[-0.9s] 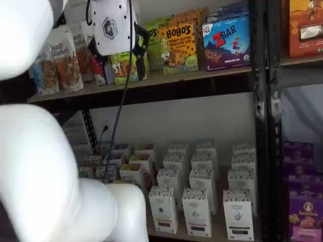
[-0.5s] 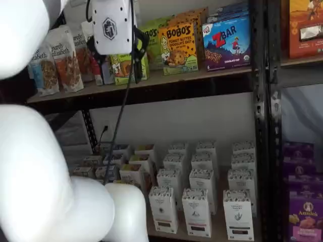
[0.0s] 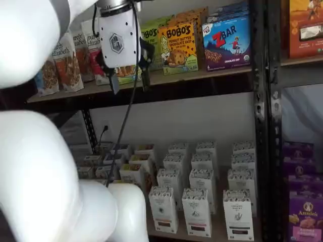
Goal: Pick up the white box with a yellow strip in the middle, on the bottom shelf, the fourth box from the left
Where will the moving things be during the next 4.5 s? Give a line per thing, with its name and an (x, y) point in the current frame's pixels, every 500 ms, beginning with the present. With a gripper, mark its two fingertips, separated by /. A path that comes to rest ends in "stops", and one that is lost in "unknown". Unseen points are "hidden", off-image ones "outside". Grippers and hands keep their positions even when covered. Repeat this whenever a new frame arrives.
gripper: (117, 88)/(146, 85) (121, 105)/(148, 102) (121, 120)/(146, 118) (119, 133)/(142, 133) (116, 150)/(138, 151) (116, 167)/(137, 167) (127, 172)/(147, 172) (135, 179)/(154, 180) (139, 185)/(158, 186) (142, 190)/(160, 191)

